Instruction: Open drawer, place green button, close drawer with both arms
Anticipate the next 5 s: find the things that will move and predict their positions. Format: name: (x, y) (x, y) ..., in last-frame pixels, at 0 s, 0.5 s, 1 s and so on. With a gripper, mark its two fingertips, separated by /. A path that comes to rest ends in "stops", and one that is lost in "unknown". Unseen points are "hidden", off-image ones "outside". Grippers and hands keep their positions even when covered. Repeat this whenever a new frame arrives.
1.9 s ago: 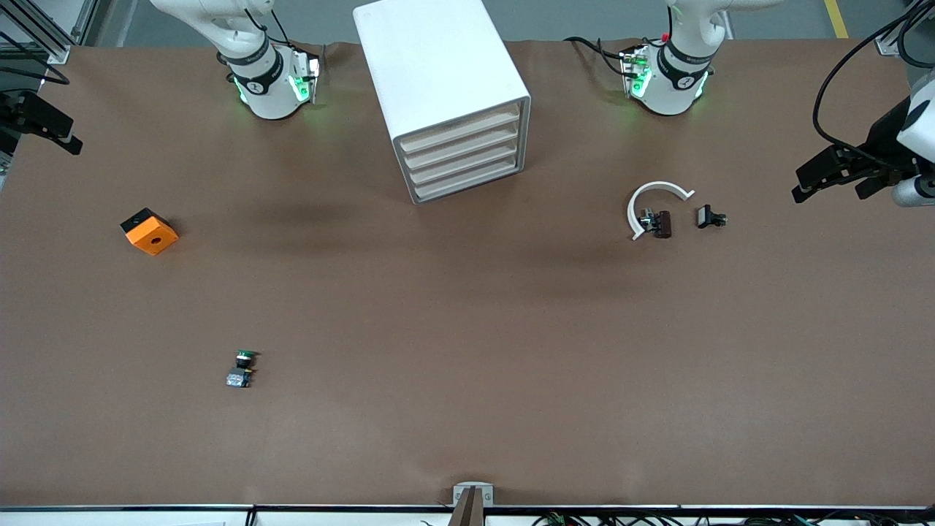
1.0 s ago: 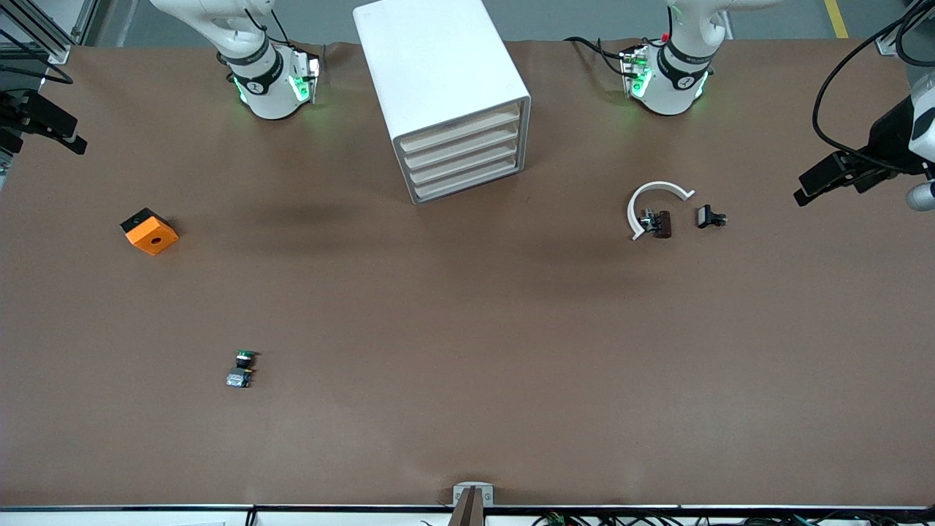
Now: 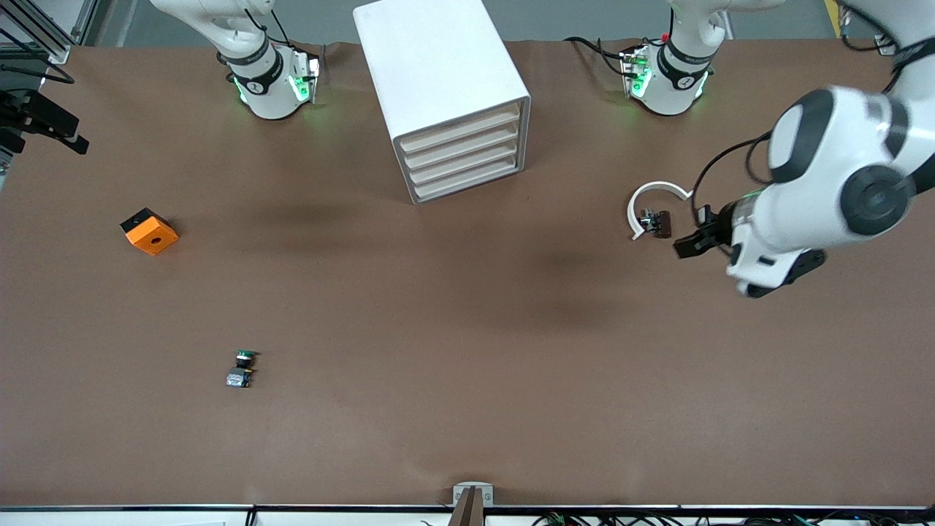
white drawer: (456, 146) (456, 146) (456, 146) (456, 146) (456, 146) (456, 146) (456, 146) (456, 147) (456, 147) (460, 155) (468, 170)
robot's left gripper: (680, 245)/(723, 222) (614, 275)/(647, 244) (564, 268)/(587, 233) (526, 243)/(536, 206) (512, 218)/(515, 187) (502, 192)/(503, 173) (499, 172)/(500, 157) (499, 151)/(499, 139) (500, 146)/(500, 143) (506, 158)/(506, 155) (515, 182)/(515, 177)
robot's right gripper: (25, 148)/(84, 149) (25, 148)/(84, 149) (25, 148)/(84, 149) (24, 148)/(84, 149) (20, 149)/(80, 150) (19, 149)/(79, 151) (18, 149)/(78, 150) (11, 147)/(72, 149) (26, 182)/(85, 183) (35, 226)/(92, 228) (80, 261)/(130, 265)

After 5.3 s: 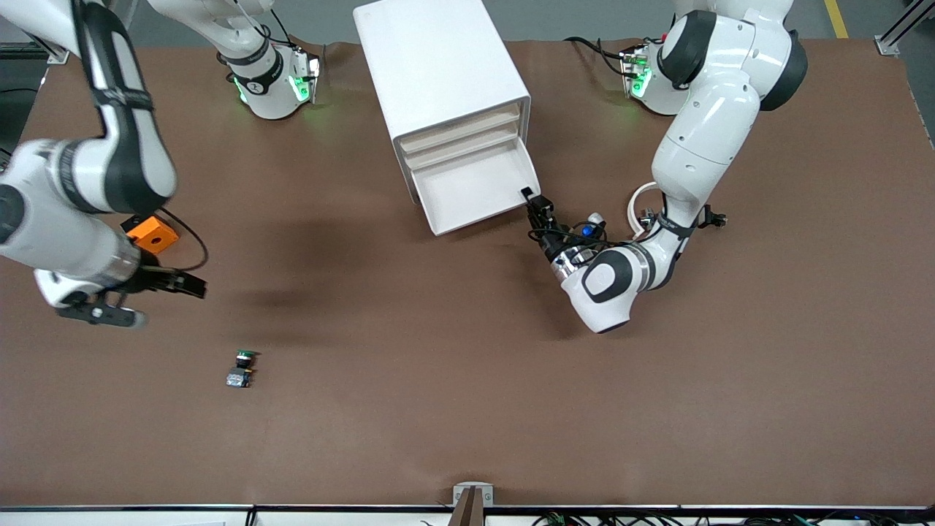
green push button: (243, 368) (243, 368) (243, 368) (243, 368) (243, 368) (241, 368) (262, 349) (339, 281) (417, 213) (443, 191) (448, 192)
robot's left gripper: (523, 193)/(524, 188) (526, 197)/(527, 190) (540, 224)/(545, 200) (570, 254)/(589, 223) (587, 278)/(618, 250) (604, 308)/(640, 289) (605, 347)/(643, 331) (604, 359)/(641, 343) (595, 363)/(630, 344) (569, 340)/(603, 322) (548, 318)/(583, 301)
robot's right gripper: (158, 287)/(202, 294) (212, 318)/(252, 324) (220, 344)/(258, 350) (221, 358)/(258, 365) (219, 369)/(257, 375) (232, 373)/(248, 377) (253, 353)/(268, 359) (322, 287)/(337, 297) (409, 211)/(420, 224) (433, 187)/(443, 201) (441, 190)/(451, 203)

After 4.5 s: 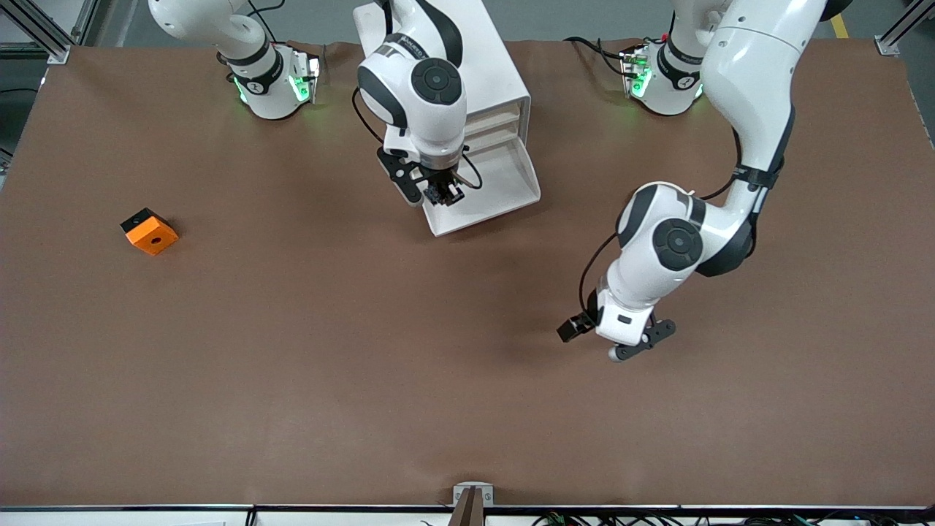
white drawer: (473, 180) (473, 180) (473, 180) (473, 180) (473, 180) (473, 180) (473, 180) (473, 180) (470, 173) (464, 162) (460, 154)
robot's left gripper: (566, 337)/(600, 319) (547, 317)/(582, 299) (524, 294)/(558, 276) (507, 275)/(542, 259) (503, 271)/(538, 256) (496, 266)/(532, 252) (486, 257)/(523, 244) (471, 238)/(507, 228) (460, 226)/(498, 219) (449, 210)/(486, 206) (439, 195)/(476, 193)
robot's right gripper: (434, 186)/(444, 200) (441, 190)/(450, 203) (441, 193)/(450, 206) (444, 191)/(453, 203) (448, 184)/(467, 209) (437, 184)/(464, 216) (349, 195)/(392, 220) (178, 215)/(232, 225) (70, 219)/(126, 218) (50, 220)/(107, 217) (37, 220)/(94, 215)

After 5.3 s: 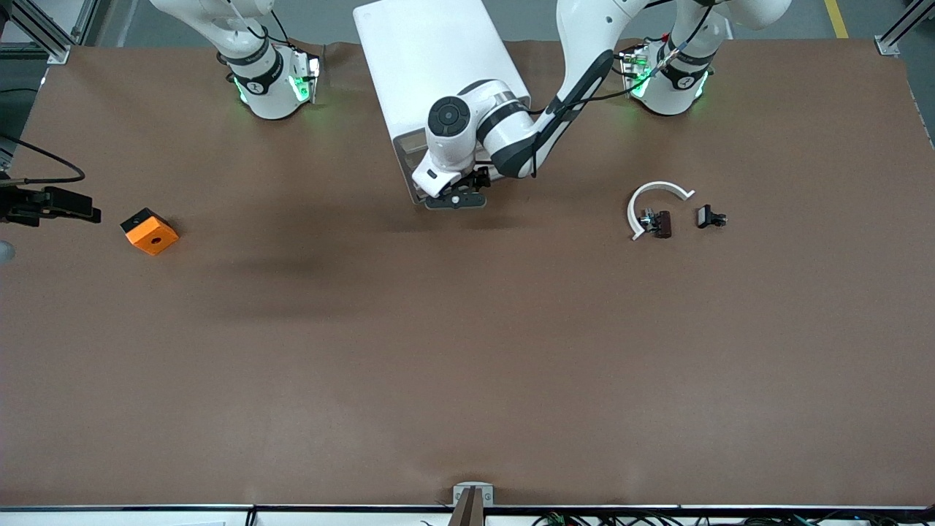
robot's left gripper: (438, 190)/(474, 188) (435, 185)/(471, 184) (441, 199)/(477, 196) (477, 263)/(514, 251) (537, 308)/(571, 288) (577, 324)/(609, 300) (636, 286)/(678, 270) (720, 257)/(768, 249) (728, 251)/(776, 243) (728, 251)/(778, 243) (741, 251)/(791, 242)
robot's right gripper: (39, 220)/(96, 216) (21, 203)/(81, 200) outside/(64, 178) (4, 167)/(67, 164) (16, 153)/(77, 149) (27, 146)/(87, 142) stops

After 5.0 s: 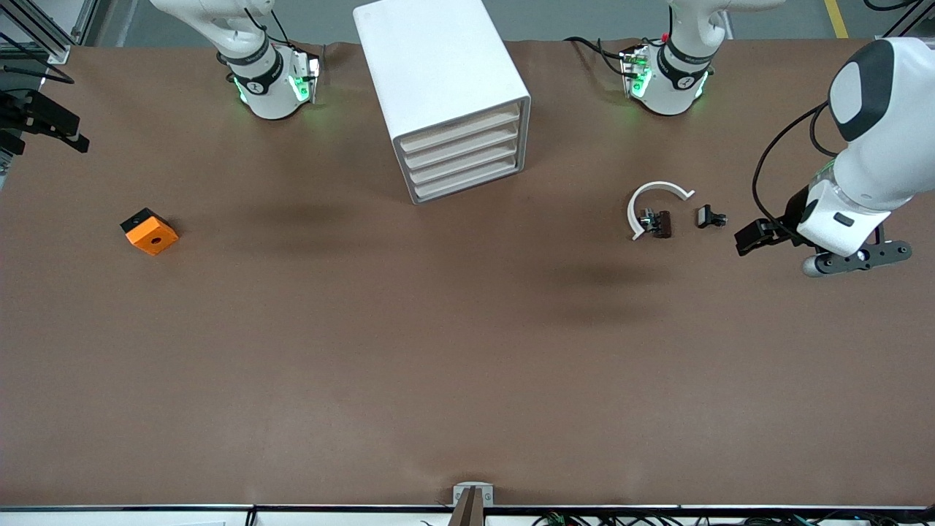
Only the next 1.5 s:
robot's left gripper: (741, 251)/(790, 242) (751, 255)/(802, 246) (786, 254)/(840, 245) (799, 229)/(858, 224)

